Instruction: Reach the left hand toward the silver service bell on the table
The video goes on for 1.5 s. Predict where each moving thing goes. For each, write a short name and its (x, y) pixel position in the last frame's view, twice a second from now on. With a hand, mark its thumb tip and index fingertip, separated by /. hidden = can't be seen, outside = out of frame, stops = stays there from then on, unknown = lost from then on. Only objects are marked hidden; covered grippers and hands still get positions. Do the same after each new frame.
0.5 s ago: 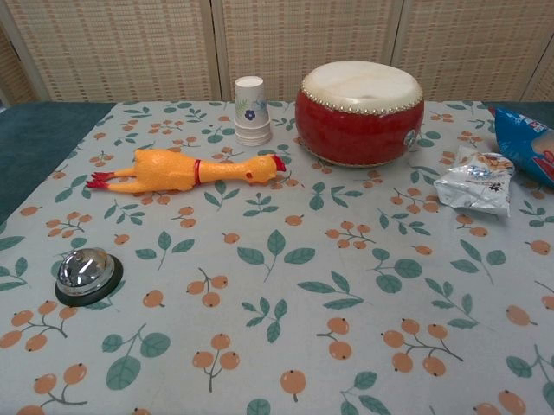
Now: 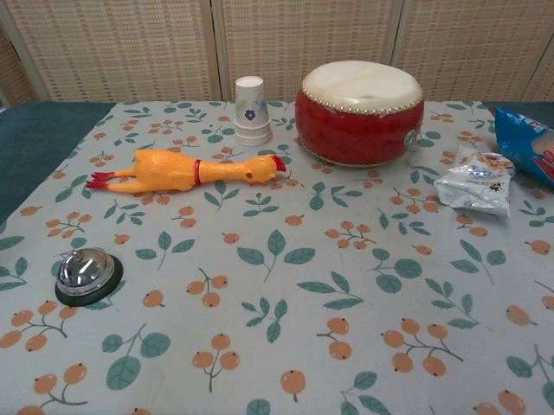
left robot hand: outside (0, 207)/(61, 163) (66, 256)/(130, 218) (67, 257)/(137, 219)

